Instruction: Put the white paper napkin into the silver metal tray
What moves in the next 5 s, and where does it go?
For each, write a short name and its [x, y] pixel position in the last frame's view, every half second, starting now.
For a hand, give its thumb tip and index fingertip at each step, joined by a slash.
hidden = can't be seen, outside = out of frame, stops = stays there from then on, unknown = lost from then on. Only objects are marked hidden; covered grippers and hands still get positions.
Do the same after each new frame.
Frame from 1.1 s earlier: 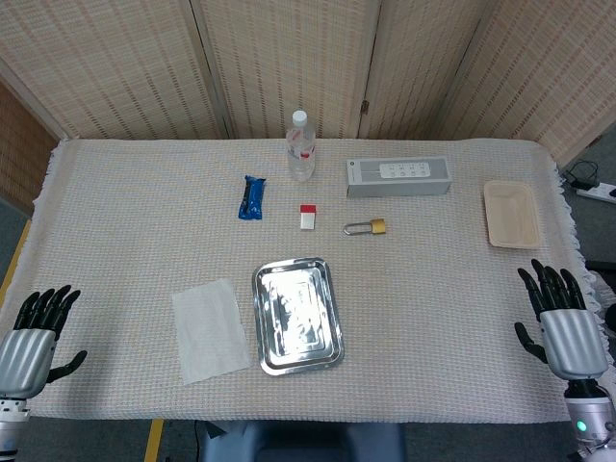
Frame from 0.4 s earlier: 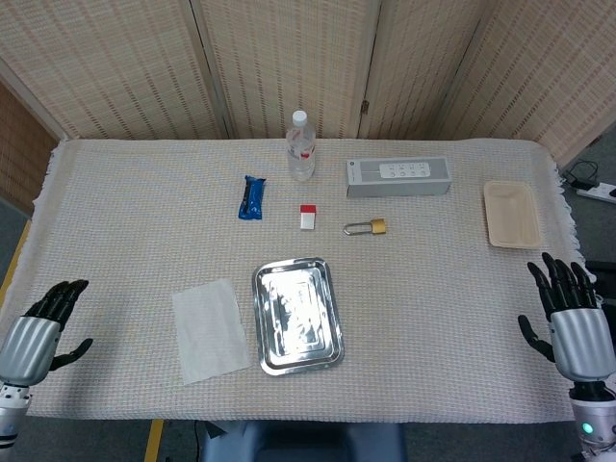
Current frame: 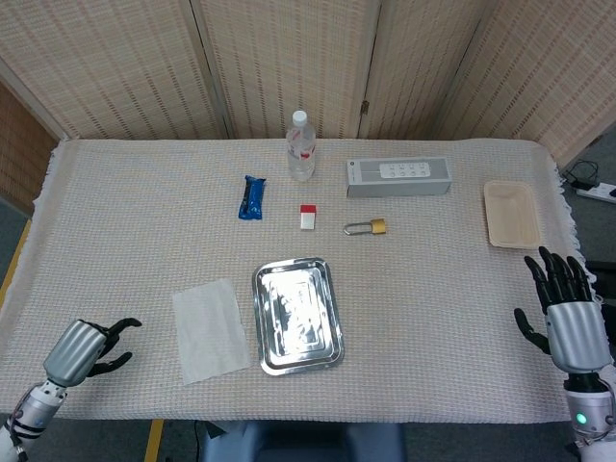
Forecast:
white paper napkin: [209, 330] [209, 330] [209, 330] [214, 328] [211, 321] [202, 311] [218, 304] [269, 296] [292, 311] [295, 316] [295, 317]
left robot hand: [130, 354]/[141, 324] [162, 359]/[168, 342] [176, 364]/[183, 346] [188, 360]/[197, 340] [188, 347]/[196, 330] [179, 329]/[184, 318] [205, 314]/[212, 302] [252, 306]/[259, 295] [269, 329]/[275, 320] [274, 335]/[283, 326] [272, 337]/[283, 326]
right robot hand: [517, 310]/[526, 257] [522, 309]/[535, 255] [534, 313]/[554, 258] [543, 308]/[565, 253] [539, 308]/[559, 253] [531, 312]/[549, 256] [541, 321]/[563, 266] [561, 333]/[594, 277] [577, 336]/[608, 282] [578, 338]/[610, 284] [574, 340]/[607, 286]

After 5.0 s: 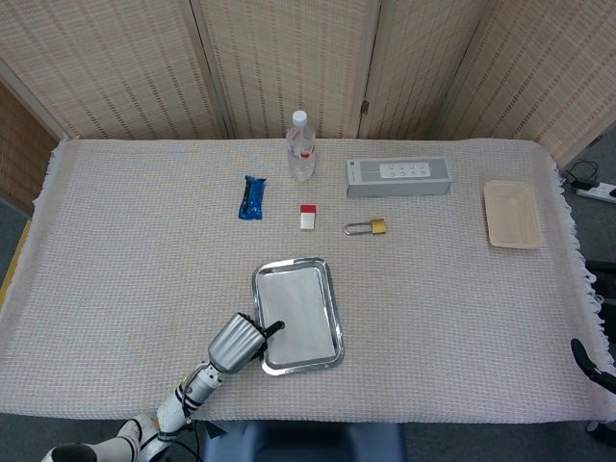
left robot hand: [272, 337]/[283, 326] [267, 344]/[279, 328] [257, 346]/[272, 324] [249, 347]/[266, 328] [245, 351]/[261, 335] [249, 351]/[265, 334] [257, 354]/[271, 337] [261, 357]/[274, 335] [263, 360]/[280, 335] [265, 357]/[285, 332] [262, 354]/[278, 331]
right robot hand: [574, 340]/[607, 286] [570, 344]/[601, 287] [566, 343]/[595, 285] [565, 343]/[595, 285] [562, 343]/[593, 285] [564, 343]/[595, 286] [570, 343]/[601, 288] [574, 343]/[605, 290] [575, 343]/[607, 292] [571, 349]/[603, 296] [556, 354]/[585, 297]

